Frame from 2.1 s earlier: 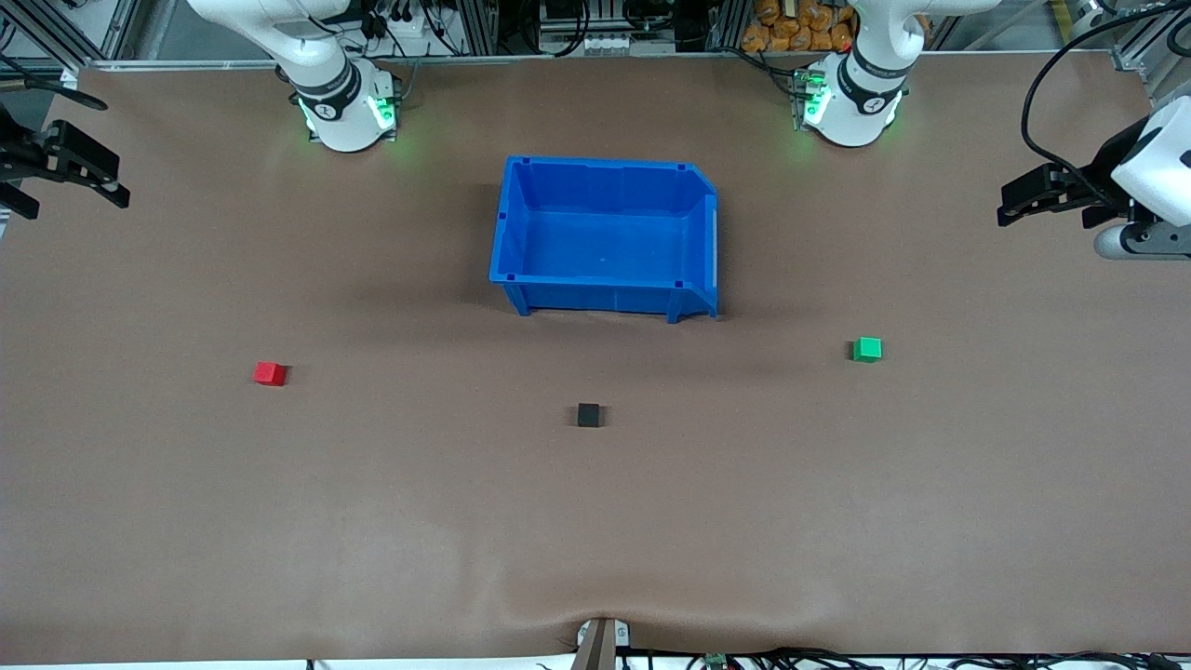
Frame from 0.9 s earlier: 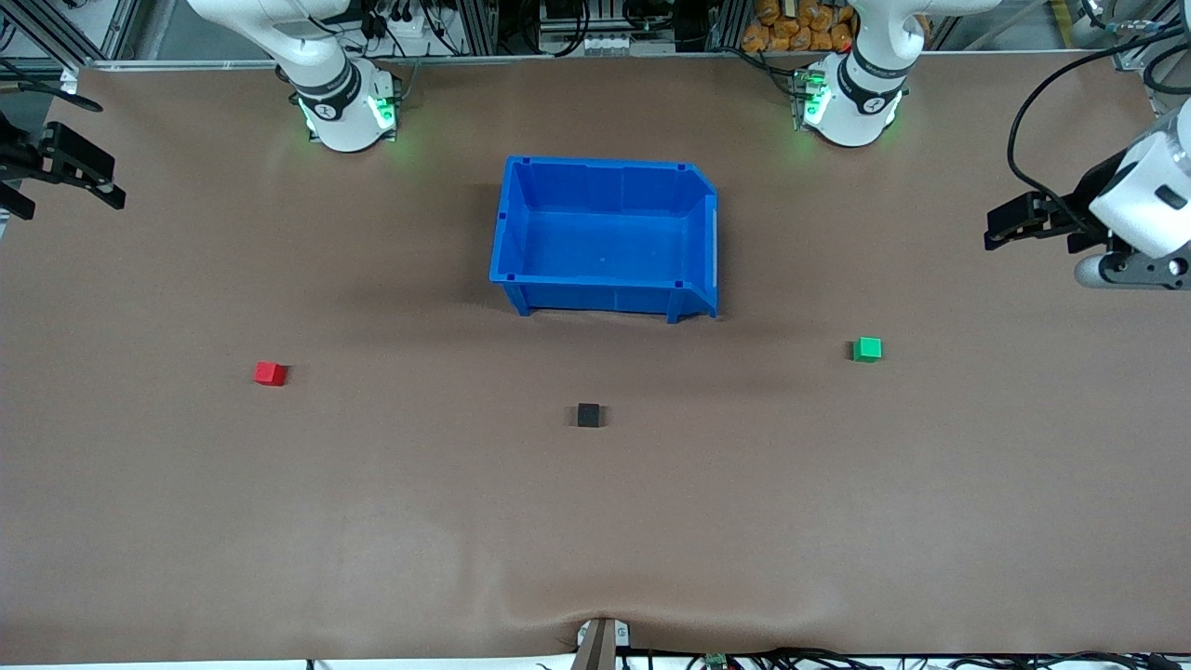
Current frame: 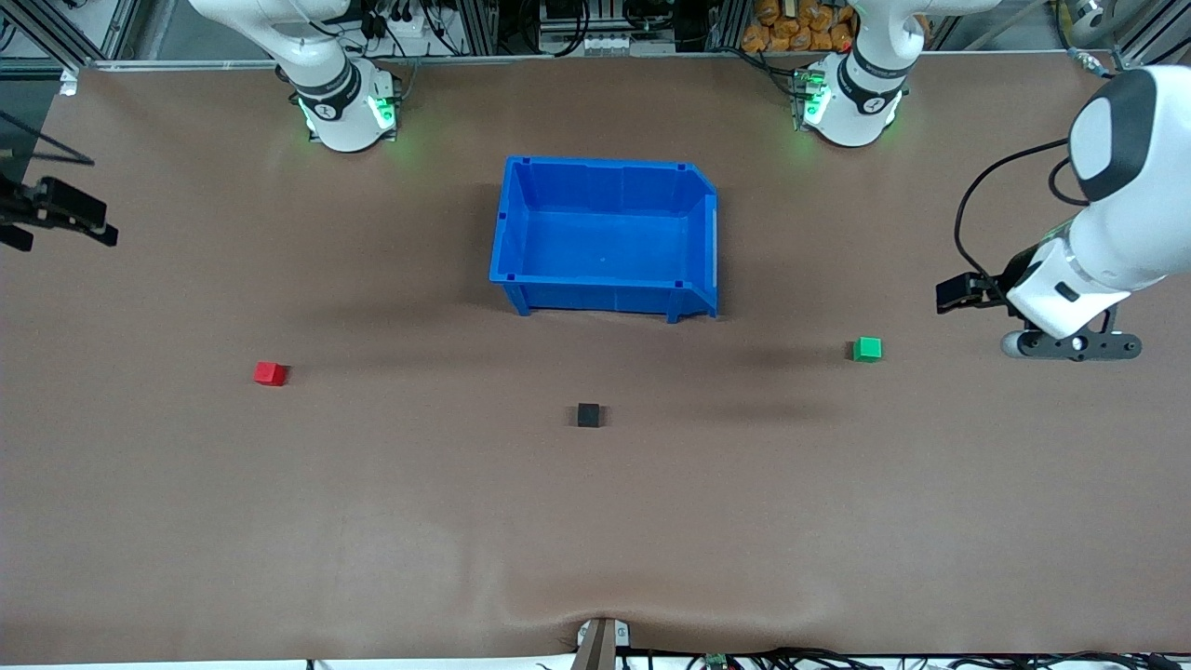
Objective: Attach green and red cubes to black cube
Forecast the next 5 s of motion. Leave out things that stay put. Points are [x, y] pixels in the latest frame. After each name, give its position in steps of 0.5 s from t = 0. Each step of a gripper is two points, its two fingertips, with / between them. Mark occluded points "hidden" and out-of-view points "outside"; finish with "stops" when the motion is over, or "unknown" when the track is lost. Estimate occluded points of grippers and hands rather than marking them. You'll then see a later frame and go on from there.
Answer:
red cube: [270, 374] [270, 374] [274, 374] [276, 375] [279, 376] [367, 391] [468, 409] [539, 420] [550, 419] [560, 418] [566, 417]
green cube: [867, 348] [867, 348] [867, 348] [865, 350] [864, 352] [865, 352] [868, 353] [848, 361] [783, 384] [719, 407] [665, 415]
robot's left gripper: [945, 313]/[1011, 314] [916, 330]/[978, 331] [883, 354]/[938, 355] [862, 353]/[912, 353] [851, 348]/[899, 347] [848, 352]/[895, 351] [848, 355]/[887, 355] [857, 361]/[877, 359] [799, 387]/[817, 376] [704, 409]/[712, 390] [664, 431]/[666, 410]
robot's right gripper: [32, 243]/[110, 238] [122, 329]/[183, 328] [205, 379]/[255, 380] [242, 379]/[274, 381] [264, 375]/[282, 379] [363, 377]/[375, 393] [478, 405]/[481, 427] [545, 407]/[543, 428] [558, 403]/[557, 423] [560, 402]/[559, 431] [479, 407]/[484, 460]

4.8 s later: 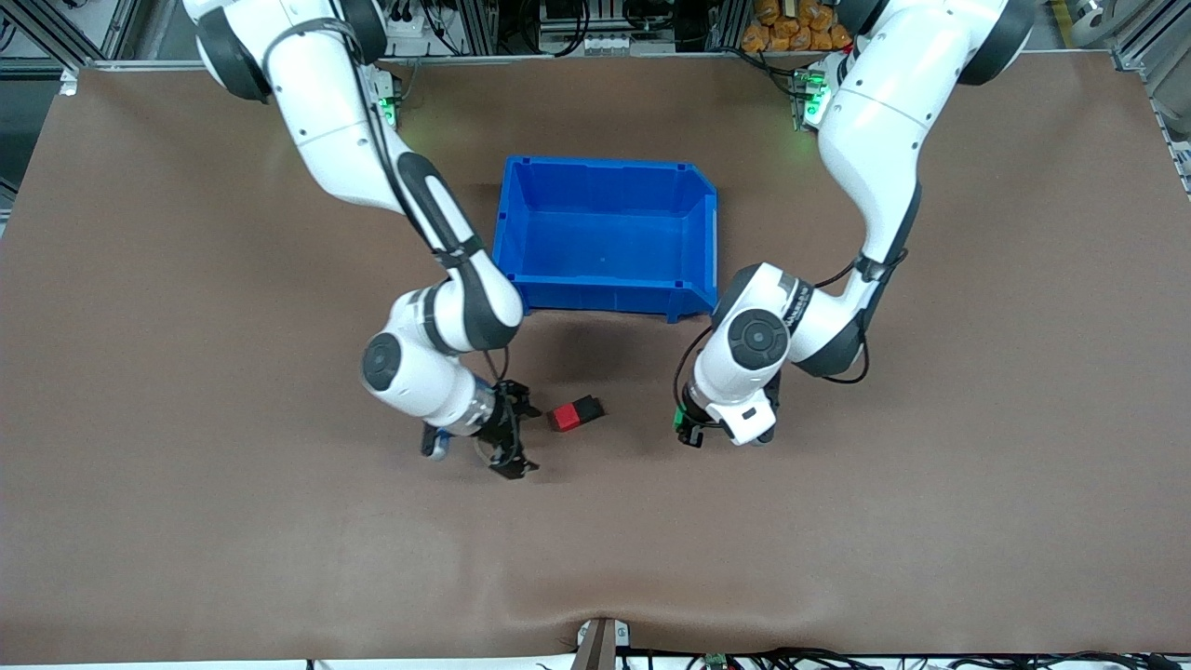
green cube: [685, 419] [644, 411] [624, 405] [616, 401] [611, 399] [605, 401] stops
robot's left gripper: [687, 428]/[690, 408] [645, 422]/[647, 402] [624, 416]/[625, 396] [617, 409]/[615, 389] [616, 409]/[613, 389] [608, 412]/[604, 386] [615, 436]/[613, 389] [625, 432]/[647, 388] [733, 447]/[773, 407] [840, 417]/[892, 390] [893, 380]/[958, 368]
robot's right gripper: [536, 416]/[533, 463] [398, 388]/[415, 440] [251, 381]/[281, 426] [130, 335]/[165, 372] [27, 232]/[89, 248] [34, 215]/[103, 217] [27, 200]/[106, 197] [18, 203]/[100, 202] stops

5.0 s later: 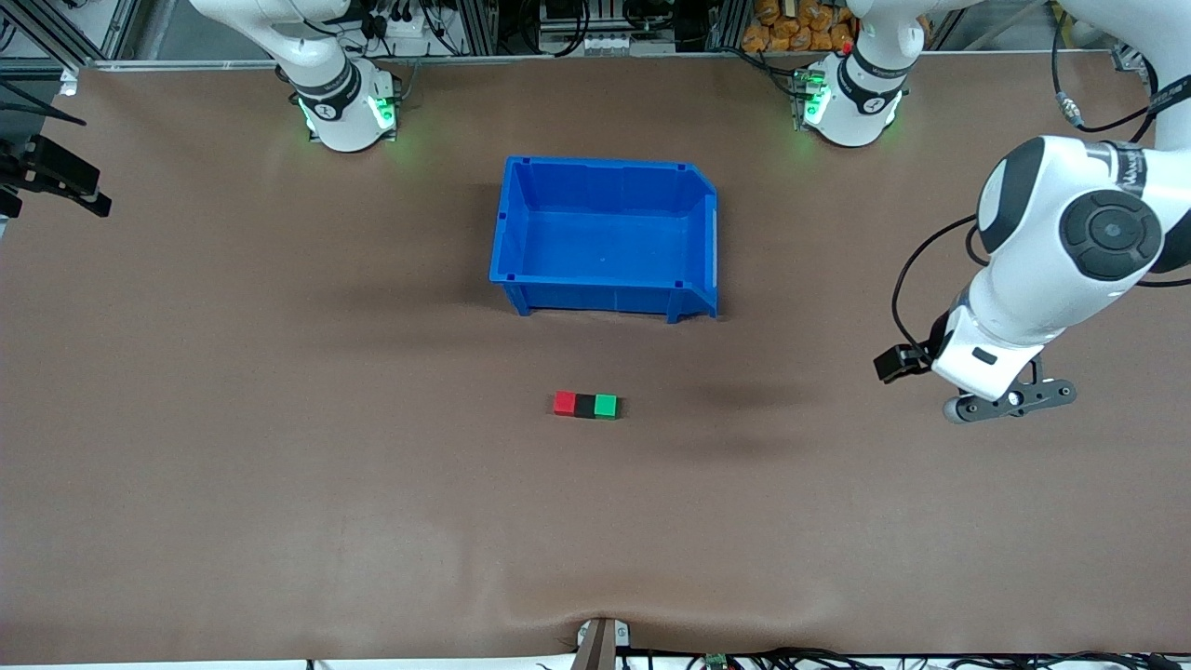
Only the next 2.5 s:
robot's left gripper: [893, 381]/[957, 368] [945, 357]/[1015, 357] [967, 294]/[1041, 299] [984, 244]/[1061, 248] [1001, 234]/[1081, 238] [1005, 234]/[1085, 237]

